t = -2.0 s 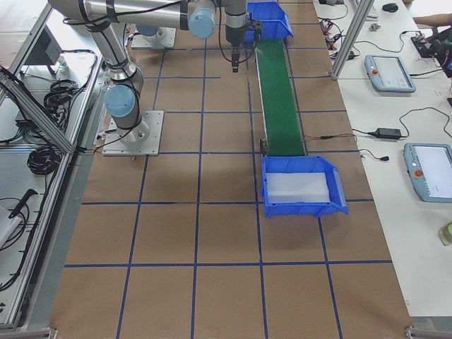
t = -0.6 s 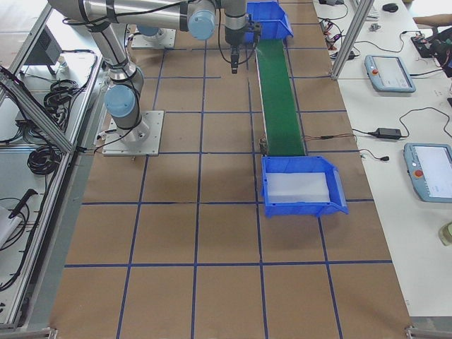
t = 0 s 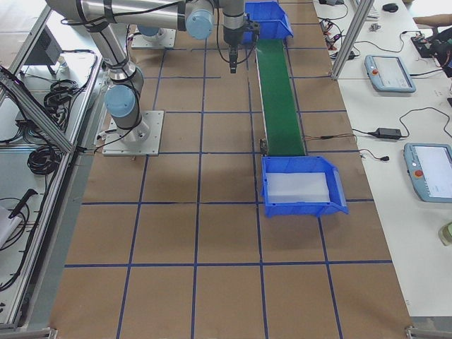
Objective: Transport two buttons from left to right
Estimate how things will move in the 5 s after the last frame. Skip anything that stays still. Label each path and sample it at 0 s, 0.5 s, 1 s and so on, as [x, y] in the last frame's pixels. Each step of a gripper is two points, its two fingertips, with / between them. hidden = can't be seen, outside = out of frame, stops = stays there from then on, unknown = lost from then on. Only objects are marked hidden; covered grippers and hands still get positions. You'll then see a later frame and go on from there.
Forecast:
robot's left gripper: outside outside outside/[269, 6] [269, 4]/[269, 11] [269, 8]/[269, 16] [270, 11]/[270, 19] [269, 16]/[269, 24] [267, 20]/[267, 27] [267, 22]/[267, 28] [270, 22]/[270, 25] [268, 4]/[268, 6]

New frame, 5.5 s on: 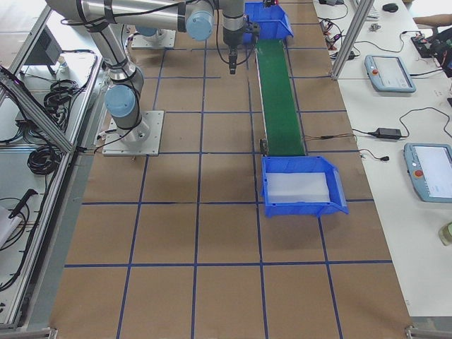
red-capped push button: [268, 3] [272, 17] [276, 31] [278, 40] [278, 44] [278, 45] [278, 46] [278, 48] [279, 49] stops
robot's left gripper: [267, 4]/[268, 7] [273, 22]/[274, 25] [276, 32]/[277, 36] [275, 33]/[277, 38] [278, 22]/[281, 31] [280, 3]/[280, 12] outside/[275, 8] [272, 3]/[270, 10] [268, 9]/[267, 13] [266, 13]/[265, 17] [263, 18]/[262, 21]
robot's right gripper: [233, 60]/[233, 74] [233, 60]/[233, 74] [233, 60]/[232, 74] [233, 61]/[232, 74] [233, 61]/[232, 74] [232, 61]/[232, 74] [234, 61]/[233, 75] [231, 64]/[231, 77] [232, 63]/[231, 77] [233, 61]/[233, 75] [242, 53]/[243, 66]

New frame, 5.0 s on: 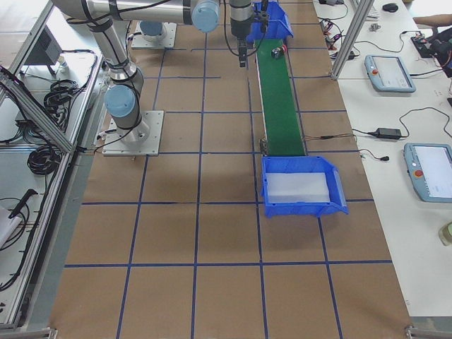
red-capped push button: [279, 52] [279, 53] [280, 55] [280, 56] [280, 58] [280, 59] [280, 61] [280, 62] [281, 64] [281, 66] [281, 68]
robot's right gripper: [242, 53]/[243, 67] [247, 50]/[248, 63] [250, 47]/[252, 60] [261, 47]/[264, 61] [271, 52]/[274, 66] [275, 54]/[277, 67] [274, 57]/[276, 69] [275, 57]/[277, 68] [274, 59]/[277, 70] [275, 62]/[278, 73] [275, 64]/[278, 73]

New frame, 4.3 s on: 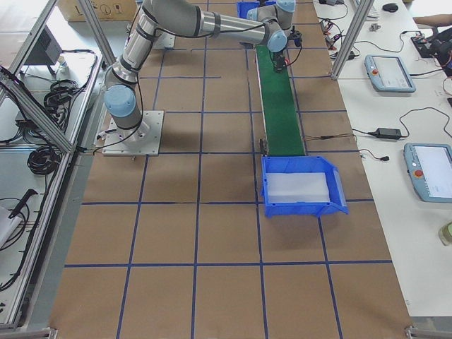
red-capped push button: [281, 65] [281, 67] [282, 69] [285, 76] [289, 86] [293, 104] [296, 130] [300, 157] [305, 174] [312, 186] [312, 189]
robot's right gripper: [274, 61]/[277, 72] [275, 63]/[279, 73] [275, 67]/[277, 73] [279, 71]/[281, 75] [283, 82]/[286, 86] [284, 105]/[288, 110] [280, 137]/[284, 143] [286, 158]/[290, 165] [299, 177]/[303, 183] [305, 185]/[309, 192] [305, 188]/[309, 194]

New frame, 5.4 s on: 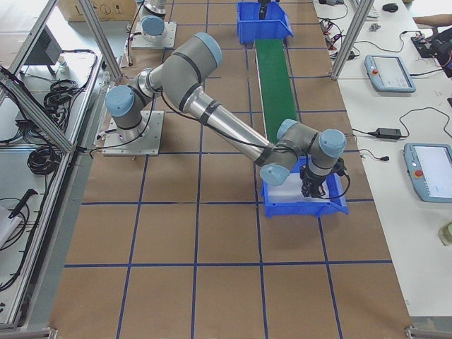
robot's left gripper: [261, 26]/[261, 27] [263, 24]/[262, 25] [264, 24]/[263, 26] [263, 27]/[262, 28] [263, 28]/[263, 29] [263, 22]/[263, 23] [263, 16]/[262, 17] [264, 15]/[263, 16] [264, 15]/[264, 18] [264, 14]/[263, 19] [264, 17]/[264, 22]
robot's right gripper: [305, 189]/[308, 195] [301, 184]/[309, 198] [303, 178]/[314, 196] [306, 161]/[318, 180] [310, 125]/[326, 141] [309, 81]/[322, 94] [296, 54]/[308, 65] [277, 48]/[282, 62] [271, 53]/[275, 66] [269, 56]/[272, 69] [268, 57]/[271, 70]

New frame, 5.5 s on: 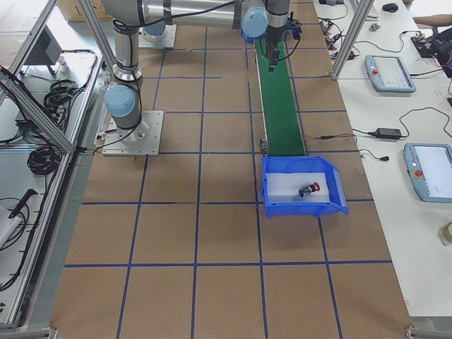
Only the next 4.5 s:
robot's left gripper: [264, 19]/[263, 24] [263, 22]/[263, 24] [267, 17]/[267, 19] [273, 10]/[273, 12] [276, 8]/[276, 11] [277, 11]/[277, 14] [278, 10]/[278, 13] [277, 0]/[277, 3] outside/[275, 1] [277, 21]/[277, 25]

